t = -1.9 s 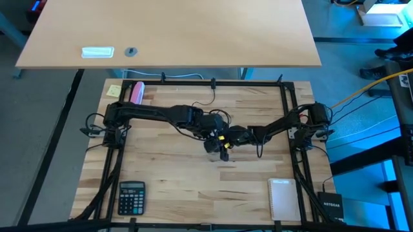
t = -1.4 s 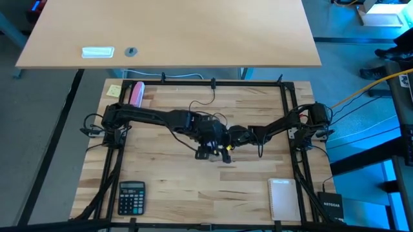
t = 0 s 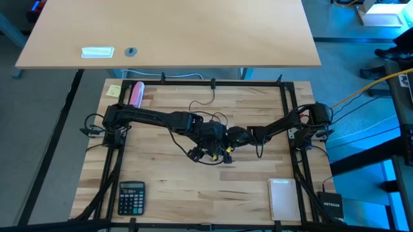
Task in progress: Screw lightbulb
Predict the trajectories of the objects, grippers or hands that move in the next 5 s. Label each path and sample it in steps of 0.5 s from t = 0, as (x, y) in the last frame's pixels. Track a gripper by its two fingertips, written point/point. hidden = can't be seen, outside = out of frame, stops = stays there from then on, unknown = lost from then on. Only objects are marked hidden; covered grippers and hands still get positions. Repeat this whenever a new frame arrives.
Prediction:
chrome lamp base with socket: (215, 150) (214, 148) (212, 146) (212, 142) stops
robot's left gripper: (217, 137)/(209, 150) (216, 134)/(210, 148) (215, 128)/(211, 142) (207, 121)/(209, 136) (201, 121)/(211, 131) (203, 125)/(213, 134) (205, 127)/(213, 134) (208, 126)/(211, 136) (215, 128)/(209, 137) (217, 125)/(210, 137) (215, 122)/(211, 138)
robot's right gripper: (209, 152)/(209, 145) (208, 149)/(207, 143) (208, 146)/(208, 140) (209, 141)/(209, 135) (209, 139)/(210, 133) (210, 139)/(210, 133) (209, 139)/(210, 133) (209, 141)/(210, 134) stops

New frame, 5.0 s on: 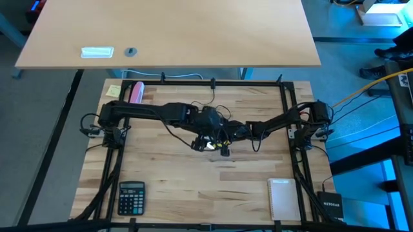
robot's left gripper: (215, 122)/(211, 138) (202, 118)/(210, 130) (203, 127)/(213, 136) (203, 128)/(213, 137) (207, 129)/(210, 137) (213, 129)/(208, 136) (215, 129)/(210, 139) (207, 123)/(209, 136) (206, 128)/(213, 138) (205, 134)/(213, 142) (207, 131)/(209, 140)

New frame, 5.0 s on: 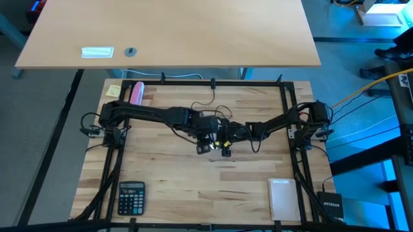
robot's left gripper: (207, 131)/(209, 140) (213, 128)/(205, 136) (210, 127)/(201, 135) (207, 123)/(201, 133) (189, 116)/(192, 128) (196, 118)/(199, 129) (194, 115)/(200, 129) (193, 117)/(200, 131) (196, 120)/(205, 131) (202, 126)/(211, 136) (204, 128)/(213, 138)

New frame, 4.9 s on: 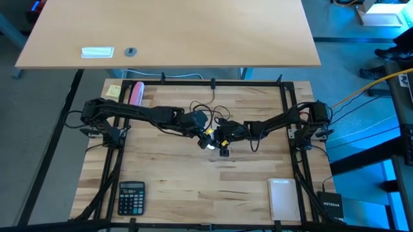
robot's left gripper: (202, 129)/(212, 139) (205, 132)/(211, 140) (208, 133)/(208, 144) (212, 135)/(203, 141) (210, 137)/(201, 143) (211, 135)/(198, 143) (200, 122)/(199, 139) (196, 124)/(204, 136) (199, 132)/(209, 141) (203, 132)/(207, 141) (209, 133)/(199, 139)
robot's right gripper: (210, 143)/(210, 136) (210, 142)/(210, 136) (209, 148)/(208, 142) (210, 151)/(208, 145) (210, 150)/(209, 144) stops

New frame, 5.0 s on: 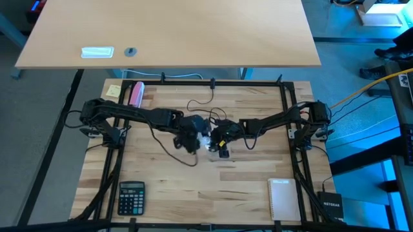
robot's left gripper: (209, 133)/(199, 139) (207, 136)/(197, 138) (209, 131)/(195, 137) (194, 120)/(198, 137) (194, 129)/(205, 138) (198, 132)/(208, 140) (204, 128)/(204, 138) (213, 133)/(203, 136) (211, 134)/(203, 140) (198, 121)/(200, 134) (197, 129)/(204, 136)

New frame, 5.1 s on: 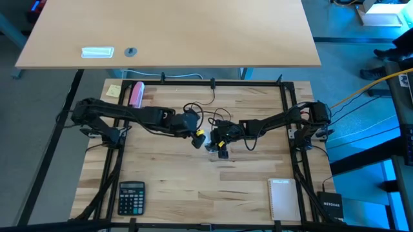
chrome lamp base with socket: (212, 145) (213, 145) (213, 144) (213, 143) (211, 145) (205, 146) (203, 147) (202, 148) (203, 148) stops
robot's left gripper: (197, 130)/(205, 137) (201, 133)/(208, 140) (204, 131)/(205, 139) (209, 132)/(203, 138) (208, 131)/(204, 139) (191, 136)/(192, 144) (191, 138)/(192, 143) (190, 137)/(192, 143) (192, 143)/(194, 152) (200, 143)/(201, 152) (201, 142)/(202, 150)
robot's right gripper: (209, 146)/(209, 139) (210, 146)/(209, 140) (209, 146)/(209, 139) (209, 146)/(209, 139) (208, 146)/(207, 139) (202, 147)/(202, 141) (201, 147)/(201, 140) (202, 148)/(203, 133) (217, 144)/(216, 129) (219, 146)/(219, 131) (217, 149)/(217, 135)

